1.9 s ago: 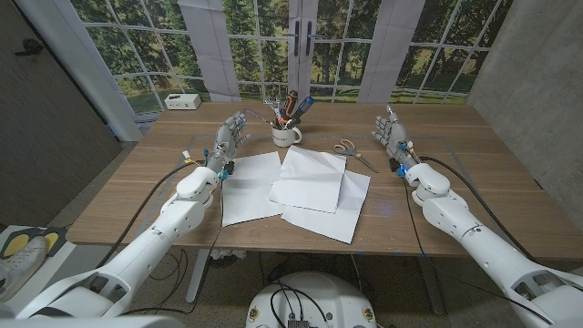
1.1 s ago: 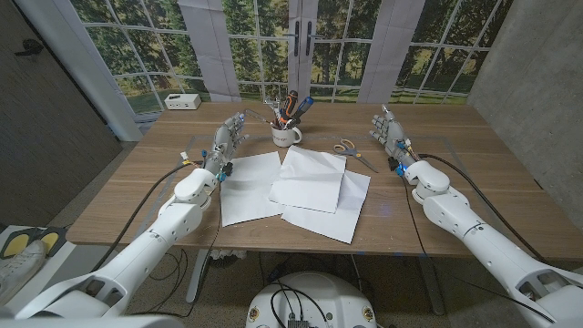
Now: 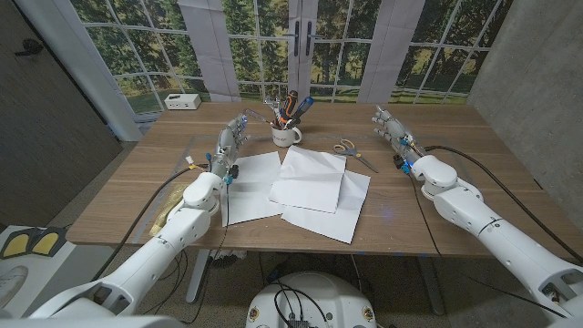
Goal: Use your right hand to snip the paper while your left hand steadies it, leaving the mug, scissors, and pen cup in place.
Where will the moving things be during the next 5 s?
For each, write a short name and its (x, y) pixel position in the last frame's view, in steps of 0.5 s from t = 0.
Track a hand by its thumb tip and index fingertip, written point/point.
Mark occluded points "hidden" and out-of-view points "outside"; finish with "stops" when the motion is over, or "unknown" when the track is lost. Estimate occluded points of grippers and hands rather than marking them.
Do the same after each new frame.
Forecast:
right robot hand: (374, 130)/(377, 107) (373, 126)/(371, 105) (372, 128)/(363, 111) (372, 131)/(361, 116) (371, 133)/(359, 119) (371, 135)/(358, 124) (369, 136)/(357, 128) (367, 136)/(356, 133) (358, 138)/(364, 130) (355, 141)/(365, 129) (355, 143)/(365, 131)

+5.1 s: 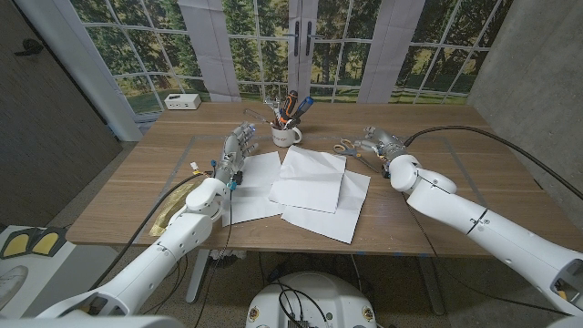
right robot hand: (354, 143)/(364, 131) (353, 148)/(365, 134) (351, 151)/(363, 137) (349, 153)/(363, 138) (350, 155)/(362, 139) (351, 156)/(362, 139) (352, 158)/(364, 139) (353, 159)/(365, 140) (353, 160)/(366, 142) stops

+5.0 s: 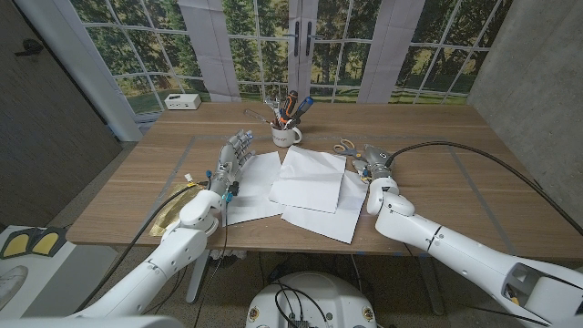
grey and orange scissors: (353, 154) (353, 154) (353, 154) (348, 154) (348, 155) (355, 152) (362, 149) (366, 142) (369, 135) (371, 128) (371, 123)
right robot hand: (353, 161)/(365, 147) (353, 160)/(364, 147) (353, 158)/(359, 149) (351, 159)/(354, 148) (351, 160)/(354, 148) (354, 159)/(356, 149) (357, 156)/(359, 148) (364, 149)/(362, 141) (367, 142)/(366, 133) (370, 136)/(368, 126) (370, 132)/(368, 121)

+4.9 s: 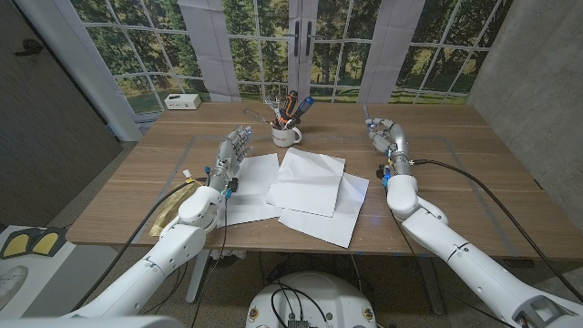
grey and orange scissors: (371, 124) (371, 121) (367, 118) (364, 115) (362, 111) (362, 108) stops
left robot hand: (251, 148)/(249, 128) (251, 147)/(250, 127) (250, 143)/(248, 123) (249, 140)/(247, 119) (249, 137)/(246, 116) stops
right robot hand: (370, 133)/(368, 121) (371, 130)/(369, 118) (368, 126)/(367, 115) (366, 122)/(365, 111) (364, 118)/(364, 107) (364, 115)/(365, 103) stops

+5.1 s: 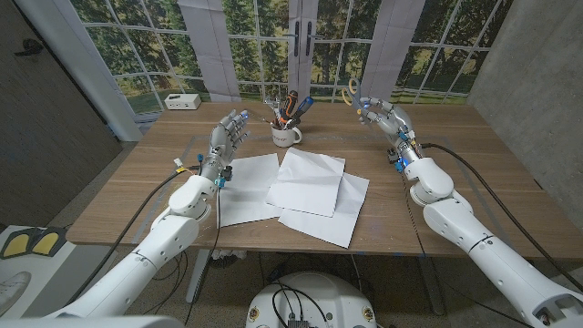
grey and orange scissors: (359, 105) (358, 105) (356, 105) (353, 106) (351, 106) (351, 107) stops
right robot hand: (362, 112)/(362, 100) (361, 112)/(361, 100) (359, 112)/(359, 100) (357, 113)/(357, 101) (356, 113)/(354, 101) (356, 113)/(353, 102) (355, 114)/(352, 103) (355, 115)/(350, 105) stops

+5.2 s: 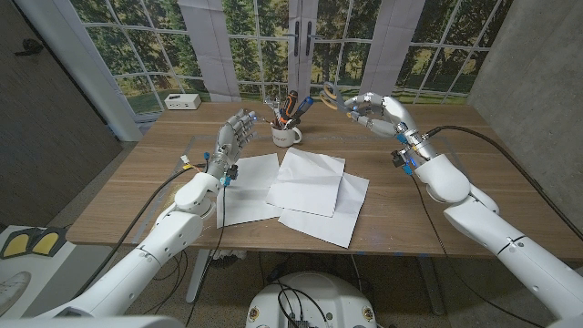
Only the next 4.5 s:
grey and orange scissors: (346, 109) (342, 115) (340, 116) (339, 119) (337, 121) (336, 124) (336, 128) (335, 132) stops
left robot hand: (255, 133)/(254, 114) (255, 133)/(254, 114) (256, 133)/(255, 114) (256, 133)/(255, 115) (257, 133)/(256, 115) (259, 135)/(260, 116) (258, 134)/(262, 115) (256, 131)/(264, 114) (255, 129)/(266, 113) (259, 127)/(271, 113)
right robot hand: (352, 116)/(345, 104) (353, 118)/(343, 107) (351, 119)/(343, 109) (351, 120)/(343, 113) (349, 122)/(344, 113) (348, 124)/(343, 115) (347, 126)/(341, 117) (346, 129)/(339, 120) (345, 131)/(338, 124) (344, 132)/(338, 125)

